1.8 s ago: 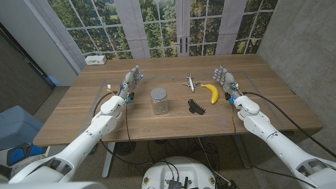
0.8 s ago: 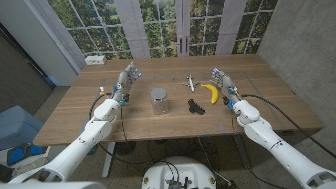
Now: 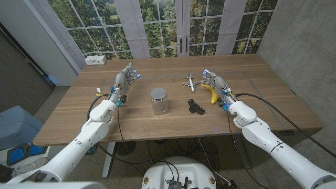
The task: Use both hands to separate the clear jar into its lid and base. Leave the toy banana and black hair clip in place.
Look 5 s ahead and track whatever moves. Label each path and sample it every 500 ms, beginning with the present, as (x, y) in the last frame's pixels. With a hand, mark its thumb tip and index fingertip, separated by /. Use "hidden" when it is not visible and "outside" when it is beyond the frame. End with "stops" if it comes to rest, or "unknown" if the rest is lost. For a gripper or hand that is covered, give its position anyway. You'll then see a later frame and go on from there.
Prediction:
right robot hand: (204, 74)/(206, 70) (199, 76)/(200, 73) (193, 79)/(194, 76) (188, 81)/(189, 78) (183, 84)/(184, 80) (177, 86)/(178, 83) (173, 93)/(175, 87) (169, 101)/(173, 89) (166, 105)/(171, 90) (163, 107)/(169, 91) (160, 107)/(166, 91)

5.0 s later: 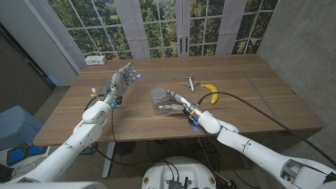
clear jar with silver lid: (160, 101) (160, 101) (155, 102) (150, 103) (150, 103) (150, 102) (156, 100) (161, 95) (164, 90) (167, 86) (168, 84)
left robot hand: (122, 70)/(130, 63) (120, 71)/(129, 64) (118, 71)/(127, 64) (117, 71)/(126, 64) (116, 71)/(125, 64) (116, 70)/(125, 64) (118, 70)/(126, 64) (119, 70)/(128, 63) (121, 69)/(130, 63) (123, 68)/(132, 62) (129, 66)/(135, 60)
right robot hand: (160, 107)/(166, 91) (155, 106)/(163, 91) (150, 107)/(159, 92) (146, 108)/(155, 92) (145, 109)/(154, 92) (147, 109)/(155, 92) (152, 106)/(162, 90) (156, 102)/(167, 86) (159, 96)/(171, 81) (161, 92)/(174, 77) (163, 90)/(175, 75)

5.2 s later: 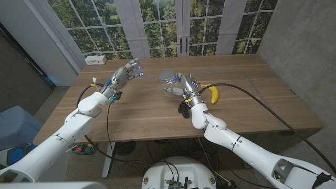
left robot hand: (132, 65)/(138, 59) (144, 66)/(144, 56) (149, 68)/(150, 56) (155, 71)/(155, 56) (159, 75)/(160, 58) (159, 76)/(163, 60) (160, 78)/(166, 62) (161, 81)/(169, 66) (161, 81)/(167, 69) (162, 79)/(164, 70) (158, 73)/(159, 73)
right robot hand: (163, 90)/(176, 75) (164, 90)/(176, 74) (164, 89)/(175, 73) (163, 88)/(174, 72) (163, 89)/(173, 71) stops

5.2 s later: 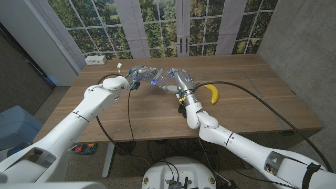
left robot hand: (156, 70)/(156, 74) (156, 72)/(157, 76) (156, 71)/(158, 73) (161, 64)/(161, 54) (164, 70)/(168, 55) (160, 77)/(169, 62) (159, 77)/(166, 65) (160, 70)/(158, 69) (159, 66)/(155, 63) (158, 67)/(156, 55) (161, 68)/(158, 51)

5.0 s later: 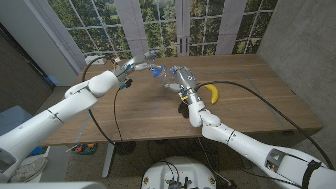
clear jar with silver lid: (167, 77) (167, 77) (167, 77) (167, 77) (167, 76) (171, 73) stops
left robot hand: (161, 68)/(158, 51) (159, 73)/(166, 58) (160, 75)/(166, 62) (161, 75)/(165, 65) (163, 67)/(159, 64) (151, 66)/(155, 72) (153, 69)/(154, 64) (156, 71)/(156, 57) (159, 71)/(161, 54) (161, 72)/(166, 52) (160, 71)/(168, 56)

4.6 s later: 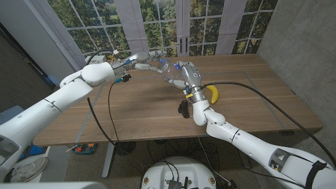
clear jar with silver lid: (171, 71) (171, 71) (172, 71) (171, 71) (171, 71) (172, 72) (174, 69) (174, 69) (176, 68) (178, 66) (178, 66)
left robot hand: (162, 72)/(166, 52) (160, 71)/(168, 57) (162, 71)/(167, 60) (163, 65)/(160, 67) (161, 62)/(156, 73) (160, 62)/(157, 75) (160, 70)/(161, 75) (160, 74)/(164, 78) (162, 72)/(167, 67) (163, 68)/(170, 53) (163, 66)/(170, 49)
right robot hand: (166, 80)/(176, 64) (166, 81)/(176, 64) (165, 80)/(176, 64) (166, 80)/(176, 63) (166, 79)/(176, 62) (167, 78)/(177, 62) (167, 75)/(180, 59) (167, 75)/(181, 59) (169, 75)/(182, 58) (170, 73)/(184, 57) (170, 72)/(184, 57)

